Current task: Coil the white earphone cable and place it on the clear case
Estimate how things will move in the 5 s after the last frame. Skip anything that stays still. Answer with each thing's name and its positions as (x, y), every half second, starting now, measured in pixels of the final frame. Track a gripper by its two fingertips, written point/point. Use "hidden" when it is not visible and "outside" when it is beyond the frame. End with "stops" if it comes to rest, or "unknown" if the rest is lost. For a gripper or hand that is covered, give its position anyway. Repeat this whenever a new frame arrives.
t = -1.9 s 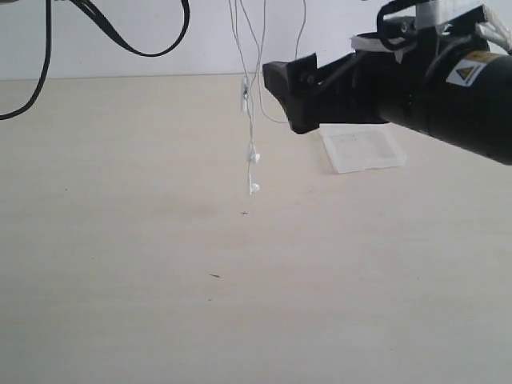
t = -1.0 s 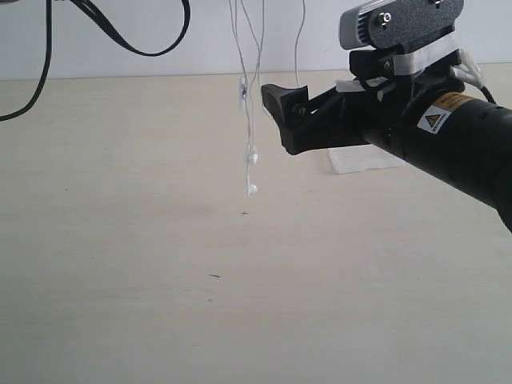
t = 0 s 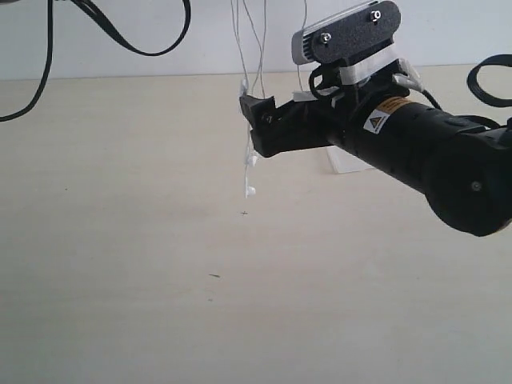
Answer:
white earphone cable: (264, 88) (272, 89) (280, 88) (284, 87) (285, 87) (287, 88) (284, 87) (273, 83) (272, 88) (270, 86) (301, 108)
robot's right gripper: (244, 105)/(321, 72) (243, 83)/(322, 61) (240, 81)/(319, 57) (231, 68)/(298, 48) (249, 85)/(277, 75) (268, 75)/(271, 74) (282, 59)/(285, 58) (260, 91)/(275, 83) (236, 83)/(286, 61) (253, 79)/(326, 45) (261, 120)/(337, 83)

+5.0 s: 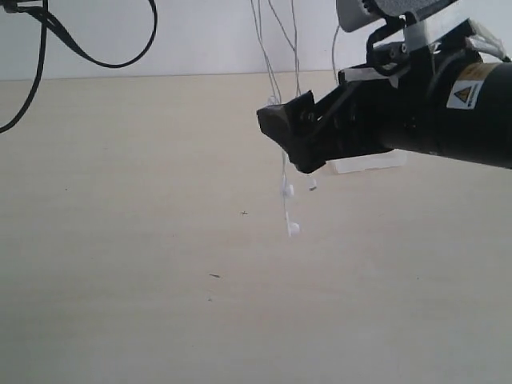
white earphone cable: (301, 108) (287, 95) (287, 88) (299, 93) (316, 118) (308, 108) (309, 110) (310, 111) (311, 112) (318, 110) (322, 104)
robot's right gripper: (261, 120)/(337, 83) (286, 69)/(371, 32) (287, 90)/(369, 40) (320, 102)/(400, 61) (305, 110)/(381, 70) (297, 117)/(371, 71) (282, 123)/(354, 81) (260, 152)/(325, 105) (256, 137)/(321, 96) (257, 133)/(314, 100) (282, 118)/(292, 113)

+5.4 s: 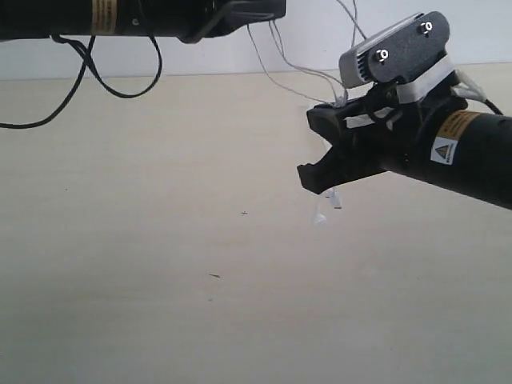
white earphone cable: (323, 99) (338, 98) (331, 94) (326, 105) (329, 123) (339, 130) (343, 141) (351, 127) (352, 90) (360, 103) (363, 114)
robot's left gripper: (288, 5)/(289, 5) (295, 99)/(296, 99) (299, 137)/(300, 137) (296, 139)/(302, 140) (290, 141)/(316, 144) (295, 132)/(323, 134) (269, 106)/(289, 101) (247, 75)/(249, 74) outside outside outside
robot's right gripper: (309, 117)/(311, 116) (337, 97)/(339, 96) (318, 72)/(320, 71) (317, 98)/(319, 97) (327, 120)/(329, 119) (342, 137)/(344, 136) (362, 150)/(363, 149) (371, 105)/(372, 105) (382, 78)/(383, 77) (387, 103)/(388, 103) (377, 103)/(378, 102)

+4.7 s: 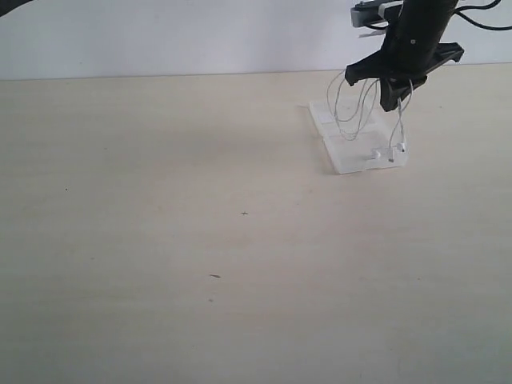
white earphone cable: (370, 117) (358, 112) (357, 115) (356, 117) (354, 120) (357, 121) stops
robot's right gripper: (384, 108)/(385, 107) (373, 108)/(374, 108) (368, 125)/(369, 125) (364, 130)/(365, 130) (363, 141)/(364, 140) (349, 142)/(375, 139) (342, 129)/(382, 125) (336, 123)/(377, 120) (334, 111)/(382, 107) (335, 95)/(385, 92) (354, 21)/(374, 21)

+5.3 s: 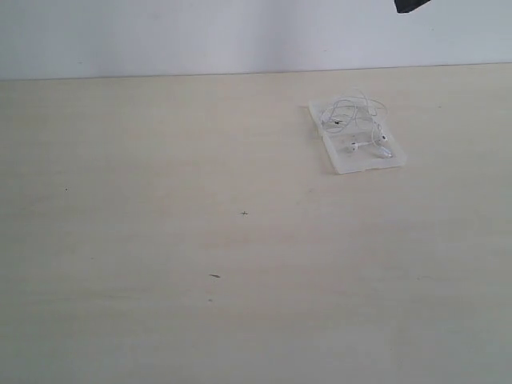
robot's left gripper: outside (12, 65)/(12, 65) outside outside outside outside outside outside outside outside outside
robot's right gripper: (396, 5)/(396, 5) outside outside outside outside outside outside stops

